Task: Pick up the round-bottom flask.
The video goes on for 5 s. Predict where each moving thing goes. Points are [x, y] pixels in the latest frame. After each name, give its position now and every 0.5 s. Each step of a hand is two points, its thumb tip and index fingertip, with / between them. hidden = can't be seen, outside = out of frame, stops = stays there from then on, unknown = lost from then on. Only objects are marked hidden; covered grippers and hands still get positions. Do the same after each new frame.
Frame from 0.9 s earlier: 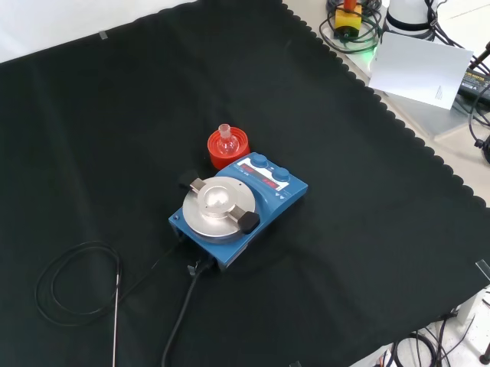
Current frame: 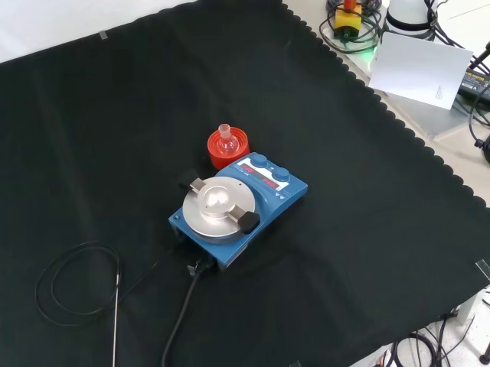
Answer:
white robot hand: outside outside outside [234, 46]/[187, 39] [236, 70]/[186, 64] [238, 92]/[186, 88] [238, 111]/[188, 108] [238, 124]/[190, 124] [237, 130]/[192, 131] [237, 133]/[197, 132] [238, 134]/[212, 132]

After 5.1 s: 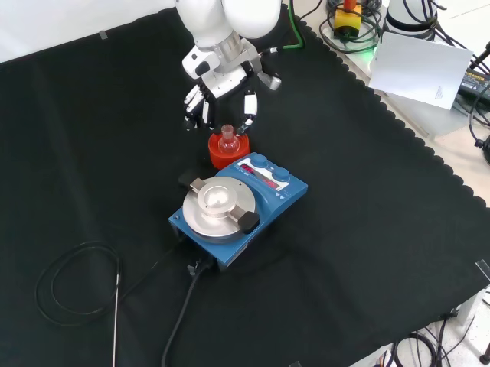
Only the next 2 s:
round-bottom glass flask: [228, 141] [228, 141] [228, 141] [227, 139] [223, 128]
white robot hand: [238, 134]/[215, 132] [238, 135]/[216, 133] [238, 136]/[216, 134] [237, 135]/[216, 133] [234, 123]/[211, 119]

